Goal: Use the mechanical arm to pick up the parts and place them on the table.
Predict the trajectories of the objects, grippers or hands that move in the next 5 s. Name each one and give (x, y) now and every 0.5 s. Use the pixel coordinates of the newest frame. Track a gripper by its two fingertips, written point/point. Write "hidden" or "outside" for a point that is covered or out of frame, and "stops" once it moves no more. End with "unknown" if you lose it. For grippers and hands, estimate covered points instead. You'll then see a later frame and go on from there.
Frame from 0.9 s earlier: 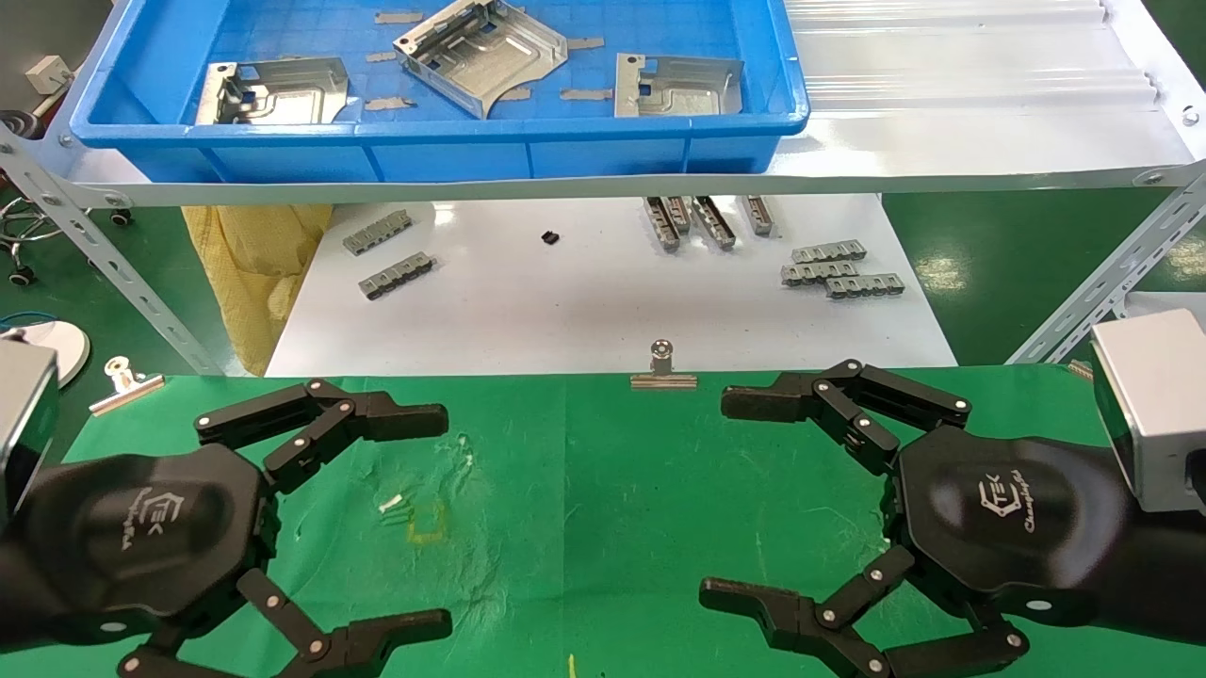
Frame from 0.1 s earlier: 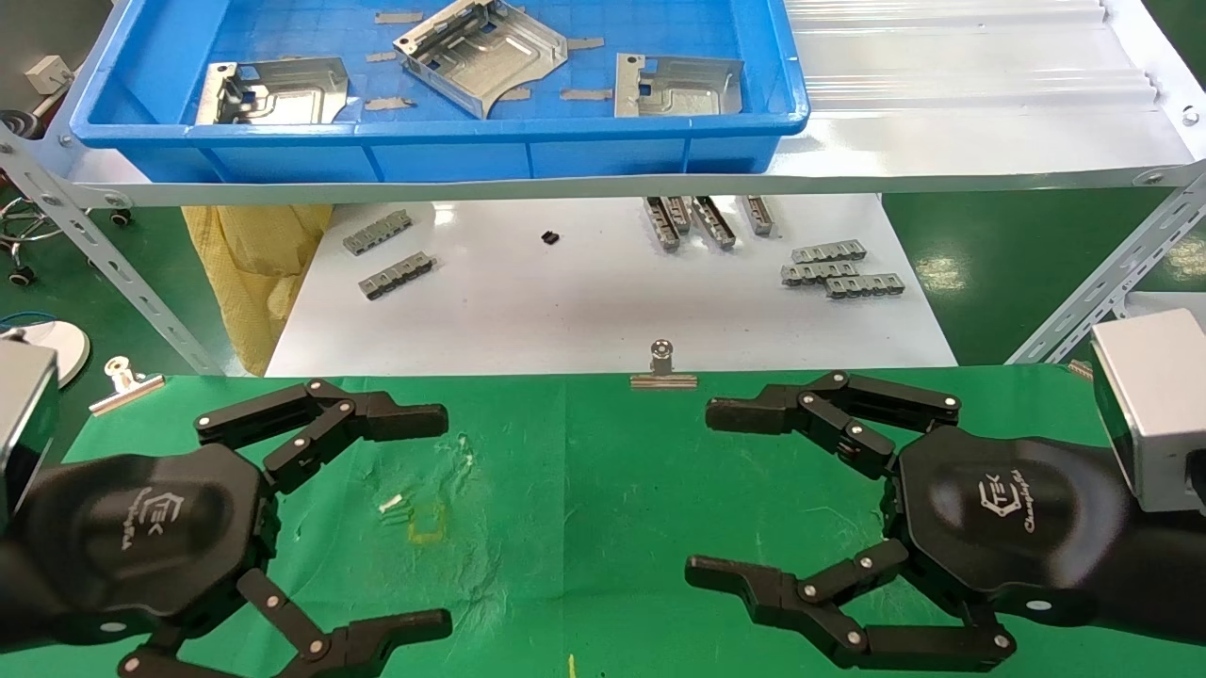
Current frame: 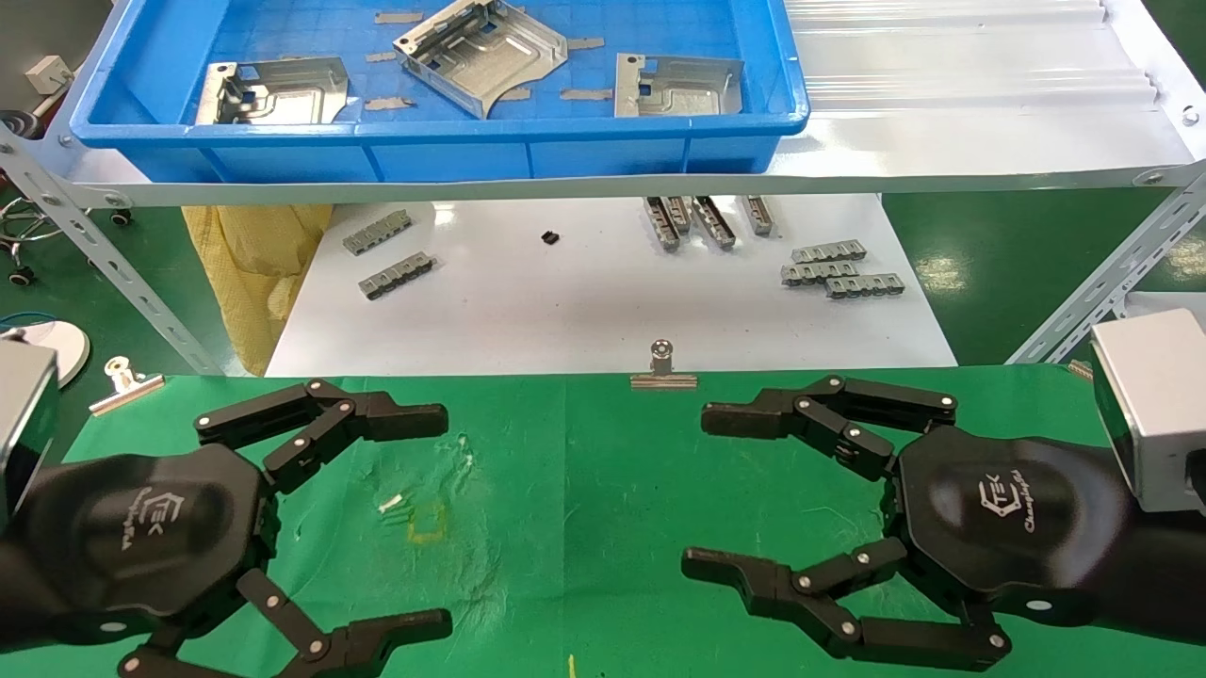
stamped metal bracket plate: (482, 53) (482, 53) (482, 53) (482, 53) (482, 53) (482, 53) (482, 53) (486, 81) (495, 152) (504, 223) (485, 342)
robot's left gripper: (453, 586)/(446, 422) (453, 586)/(446, 422) (465, 515)/(451, 361) (500, 112)/(447, 35) (486, 4)/outside (485, 10)/outside (484, 16)/outside (481, 4)/outside outside (572, 55)/(567, 40) (493, 338)/(493, 324)
robot's right gripper: (766, 547)/(768, 430) (751, 511)/(753, 455) (748, 489)/(748, 475) (747, 485)/(748, 478) (747, 485)/(748, 478) (748, 487)/(748, 476) (750, 505)/(751, 460) (762, 540)/(765, 434) (777, 563)/(778, 420) stops

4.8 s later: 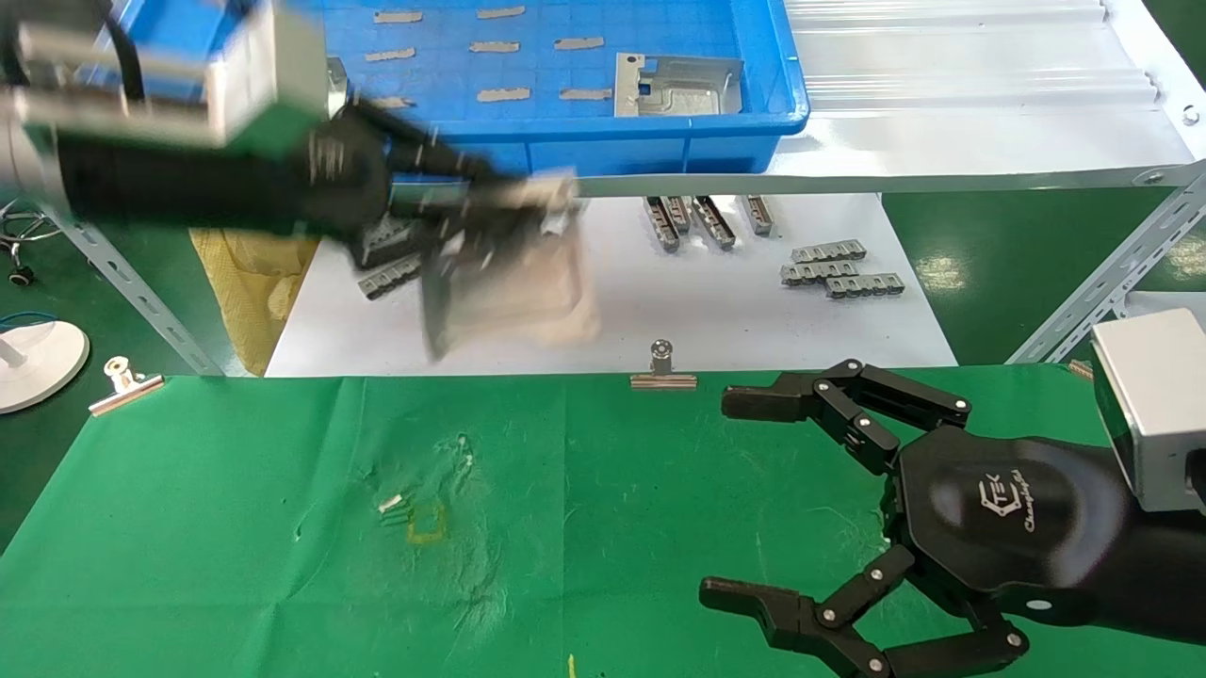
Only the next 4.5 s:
stamped metal bracket plate: (509, 266) (448, 457) (430, 532) stops
robot's left gripper: (526, 230)/(524, 215) (466, 441)/(467, 428) (458, 469)/(460, 455) (455, 436)/(452, 405) (451, 431)/(437, 370) (449, 425)/(428, 345) (446, 414)/(421, 327) (445, 435)/(421, 332) (450, 525)/(436, 385) (451, 619)/(448, 441)

